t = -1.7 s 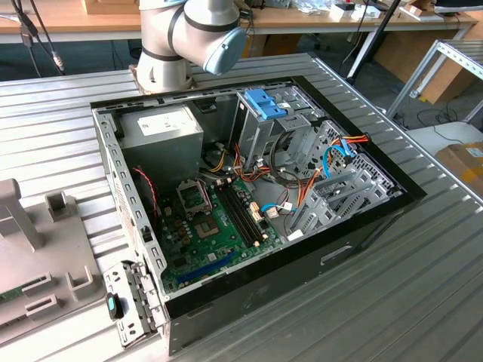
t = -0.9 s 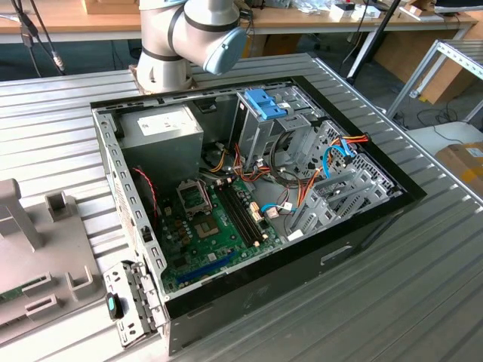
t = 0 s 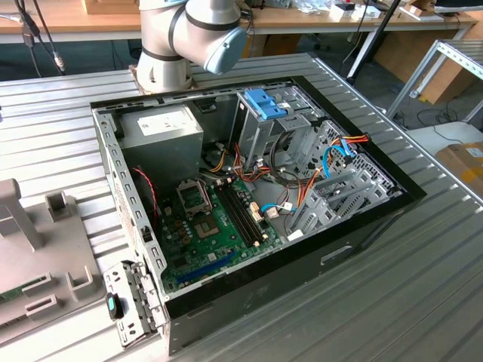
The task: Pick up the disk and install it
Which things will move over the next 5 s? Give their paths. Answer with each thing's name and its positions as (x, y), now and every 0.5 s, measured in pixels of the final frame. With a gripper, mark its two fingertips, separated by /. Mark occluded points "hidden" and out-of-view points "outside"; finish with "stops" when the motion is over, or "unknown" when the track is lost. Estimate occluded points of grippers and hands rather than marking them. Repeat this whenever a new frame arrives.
hard disk in blue caddy: (0, 63) (0, 62) (0, 61) (0, 60) (0, 60) (0, 59) (0, 59) (6, 58) (12, 57) (18, 57) (24, 56)

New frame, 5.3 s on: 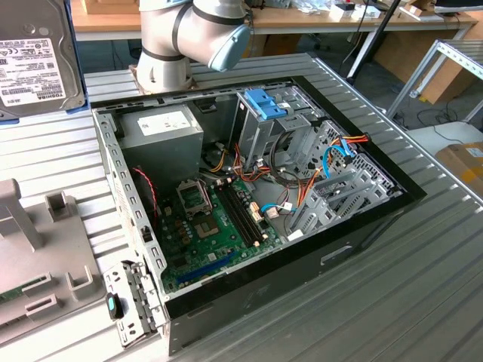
hard disk in blue caddy: (28, 55) (28, 55) (30, 55) (32, 55) (47, 54) (62, 53) (77, 51) (91, 50) (99, 51) (105, 51) (111, 52)
gripper: outside outside outside outside outside (7, 1)/(12, 14) (25, 0)/(31, 14) outside/(63, 12) outside/(86, 12) outside/(91, 12) (84, 0)/(91, 12)

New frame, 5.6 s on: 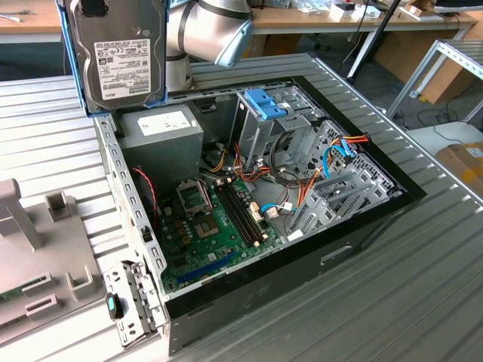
hard disk in blue caddy: (118, 54) (118, 54) (123, 53) (141, 51) (157, 51) (171, 50) (185, 51) (192, 56) (198, 61) (198, 61) (201, 66)
gripper: (87, 4)/(95, 17) (87, 4)/(95, 17) (94, 4)/(102, 17) (116, 4)/(125, 16) (131, 4)/(140, 16) (148, 5)/(158, 16) (161, 6)/(171, 18) (170, 13)/(180, 25) (174, 18)/(183, 30) (174, 19)/(184, 31) (178, 24)/(188, 37)

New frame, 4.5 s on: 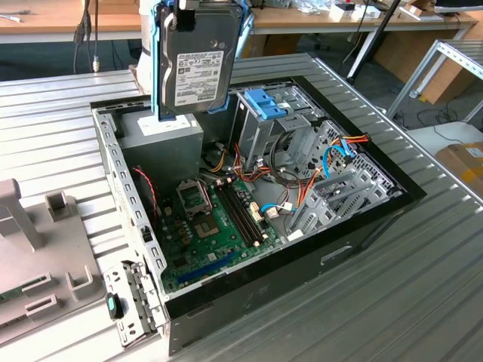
hard disk in blue caddy: (198, 61) (201, 66) (205, 70) (206, 73) (208, 75) (210, 78) (212, 81) (214, 83) (216, 85) (218, 88) (222, 94)
gripper: (174, 19)/(184, 31) (178, 24)/(188, 37) (181, 27)/(191, 40) (181, 27)/(192, 40) (183, 30)/(194, 43) (187, 34)/(197, 48) (187, 34)/(198, 48) (189, 37)/(200, 51) (192, 41)/(203, 55) (194, 44)/(206, 58) (198, 48)/(209, 63)

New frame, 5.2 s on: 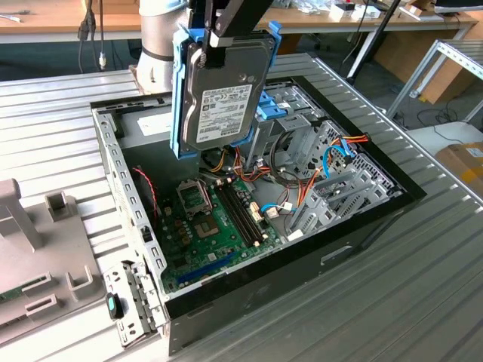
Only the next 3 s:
hard disk in blue caddy: (223, 96) (225, 97) (226, 98) (226, 99) (229, 102) (233, 108) (237, 114)
gripper: (200, 51)/(212, 66) (202, 53)/(214, 68) (202, 53)/(214, 69) (202, 53)/(214, 69) (206, 58)/(218, 74) (210, 64)/(223, 80) (216, 72)/(229, 89)

